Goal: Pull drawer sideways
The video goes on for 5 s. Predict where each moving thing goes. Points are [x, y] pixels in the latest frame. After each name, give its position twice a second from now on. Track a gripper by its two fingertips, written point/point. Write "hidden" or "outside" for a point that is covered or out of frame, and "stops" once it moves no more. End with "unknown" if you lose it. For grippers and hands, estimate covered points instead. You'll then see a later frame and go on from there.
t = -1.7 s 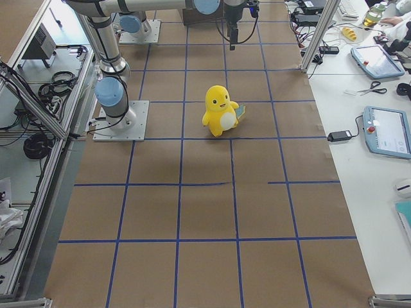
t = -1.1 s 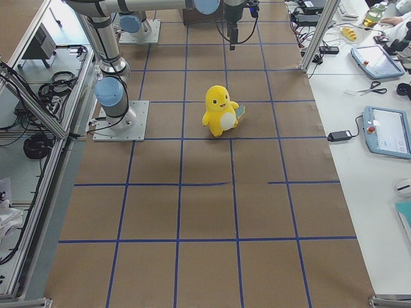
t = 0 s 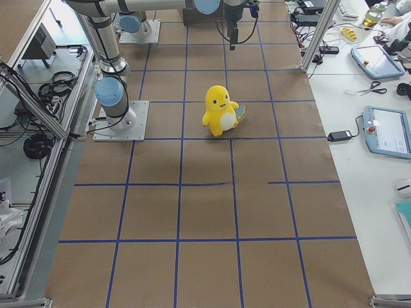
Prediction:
robot's left gripper: outside outside/[212, 4] [204, 0]/[205, 14] [205, 4]/[206, 18] [207, 0]/[206, 15] outside/[207, 9] outside/[207, 7] outside/[207, 6] outside/[207, 3] stops

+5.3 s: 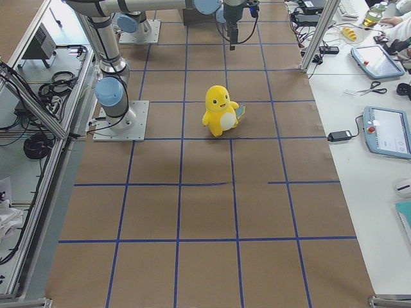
robot's left gripper: outside/[208, 2] outside/[208, 2] [209, 0]/[208, 3] [209, 1]/[208, 4] [209, 3]/[208, 6] [210, 5]/[209, 8] stops

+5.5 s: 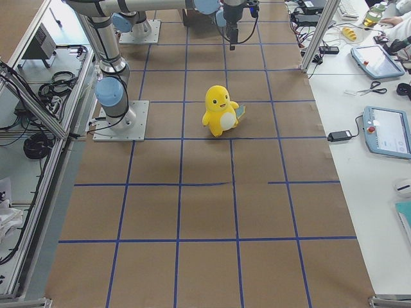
robot's left gripper: [212, 8]/[211, 11] [212, 8]/[211, 12] [212, 9]/[212, 12] [212, 10]/[212, 13] [213, 5]/[211, 18] outside/[211, 15] outside/[208, 1] outside outside outside outside

